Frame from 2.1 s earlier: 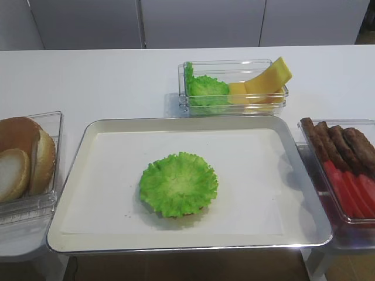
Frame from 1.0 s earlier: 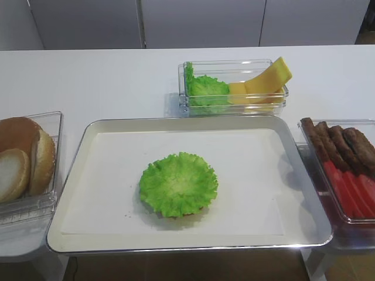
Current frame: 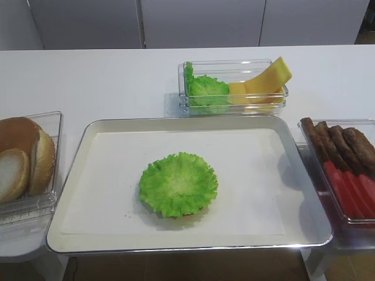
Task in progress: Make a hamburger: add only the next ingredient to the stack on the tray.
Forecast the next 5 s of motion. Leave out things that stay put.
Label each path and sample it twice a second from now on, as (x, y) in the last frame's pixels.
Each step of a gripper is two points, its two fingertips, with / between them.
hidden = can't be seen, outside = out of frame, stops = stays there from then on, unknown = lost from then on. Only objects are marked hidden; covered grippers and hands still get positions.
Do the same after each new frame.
red tomato slice: (339, 190) (339, 190) (339, 190) (339, 190) (339, 190) (339, 190) (339, 190) (338, 186) (340, 172) (353, 121) (301, 119)
robot's right gripper: outside outside (348, 145)/outside (315, 166)/(353, 163) (319, 169)/(344, 166) (318, 170)/(342, 167) (322, 174)/(335, 172) (323, 174)/(328, 174) (333, 157)/(338, 157) (361, 86)/(366, 86) (287, 95)/(293, 94)

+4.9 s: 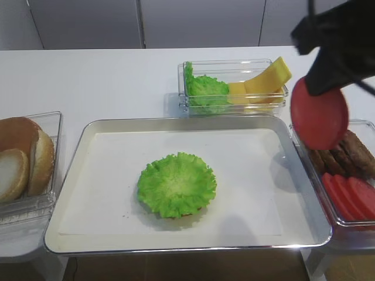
red tomato slice: (319, 113) (209, 152) (197, 149) (196, 155) (193, 161) (188, 169) (175, 183) stops
robot's right gripper: (309, 87)/(315, 86) (197, 135)/(202, 133) (185, 134)/(189, 132) (184, 141)/(188, 138) (180, 146)/(184, 143) (168, 162)/(199, 146) (159, 177)/(204, 157) (179, 166)/(224, 152) (287, 117)/(322, 114) outside outside

